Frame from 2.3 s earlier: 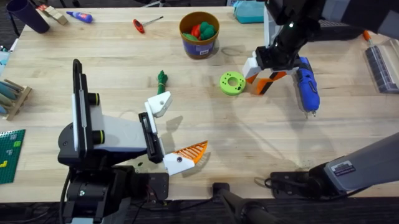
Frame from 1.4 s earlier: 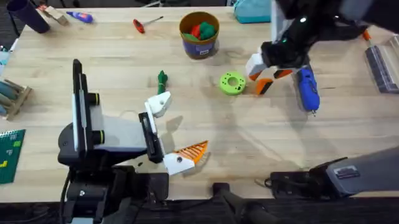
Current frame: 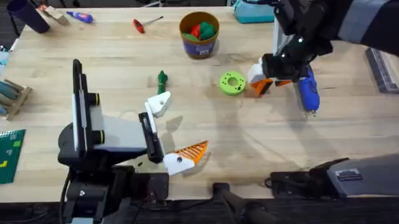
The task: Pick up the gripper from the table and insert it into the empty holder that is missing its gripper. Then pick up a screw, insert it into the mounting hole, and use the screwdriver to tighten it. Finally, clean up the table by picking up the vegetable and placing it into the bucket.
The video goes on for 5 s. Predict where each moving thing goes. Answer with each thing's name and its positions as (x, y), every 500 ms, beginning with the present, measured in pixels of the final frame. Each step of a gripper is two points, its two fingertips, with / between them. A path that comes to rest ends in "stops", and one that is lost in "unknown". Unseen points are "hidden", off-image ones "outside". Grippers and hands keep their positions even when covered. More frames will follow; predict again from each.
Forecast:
orange gripper finger with black pad: (264, 86) (264, 86) (264, 86) (268, 76) (272, 64) (269, 51) (241, 31) (227, 35) (213, 52) (200, 77) (196, 91)
robot's right gripper: (258, 84)/(276, 83) (263, 84)/(274, 83) (269, 83)/(269, 83) (271, 83)/(271, 83) (279, 59)/(279, 59) (275, 45)/(275, 45) (247, 26)/(247, 26) (233, 26)/(233, 26) (226, 46)/(226, 46) (210, 83)/(210, 83) (210, 88)/(210, 88)

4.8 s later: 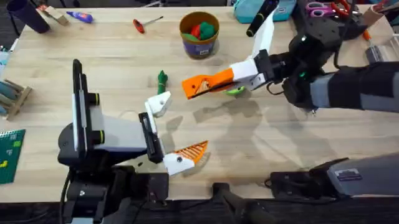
orange gripper finger with black pad: (198, 86) (195, 98) (189, 101) (189, 105) (186, 106) (183, 108) (183, 107) (182, 105) (180, 106) (177, 105) (174, 104)
robot's right gripper: (210, 83)/(210, 83) (206, 93)/(206, 93) (202, 95)/(202, 95) (201, 102)/(201, 102) (196, 103)/(196, 103) (194, 104)/(194, 104) (195, 103)/(195, 103) (194, 101)/(194, 101) (191, 102)/(191, 102) (188, 101)/(188, 101) (185, 100)/(185, 100)

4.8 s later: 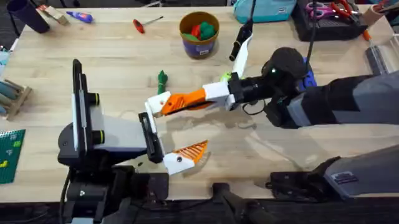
robot's right gripper: (187, 100)/(187, 100) (183, 100)/(183, 100) (181, 100)/(181, 100) (179, 99)/(179, 99) (177, 98)/(177, 98) (177, 97)/(178, 98) (175, 91)/(177, 98) (184, 84)/(187, 93) (210, 64)/(220, 72) (239, 76)/(260, 68) (236, 81)/(253, 75)

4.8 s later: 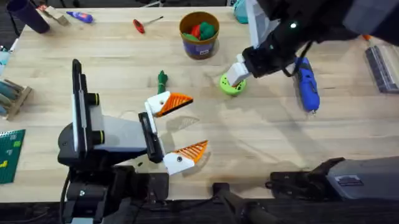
small black screw: (239, 88) (239, 88) (239, 88) (239, 88) (239, 88) (239, 88) (238, 88) (238, 88) (239, 89) (240, 70) hidden
robot's right gripper: (238, 81)/(257, 74) (236, 84)/(252, 78) (233, 86)/(249, 80) (233, 88)/(246, 83) (234, 88)/(244, 84) (237, 87)/(242, 85) (239, 86)/(240, 86) (239, 86)/(239, 86) (240, 87)/(240, 87) (243, 66)/(243, 66) (232, 37)/(232, 37)

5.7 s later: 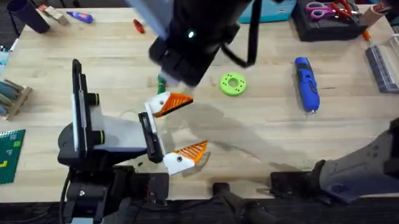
robot's right gripper: (179, 69)/(179, 69) (165, 89)/(165, 89) (159, 90)/(159, 90) (158, 92)/(158, 92) (159, 92)/(159, 92) (159, 93)/(159, 93) (159, 94)/(159, 94) (160, 94)/(160, 94) (159, 95)/(159, 95) (159, 95)/(159, 95) (158, 100)/(158, 100)

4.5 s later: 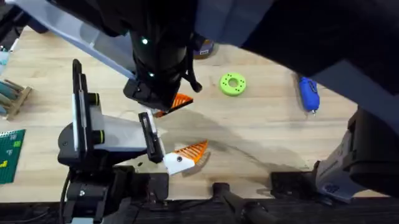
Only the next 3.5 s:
robot's right gripper: (159, 95)/(159, 95) (158, 100)/(158, 100) (159, 100)/(159, 100) (164, 99)/(164, 99) (163, 98)/(163, 98) (160, 109)/(172, 82) (155, 99)/(169, 72) (184, 77)/(201, 52)

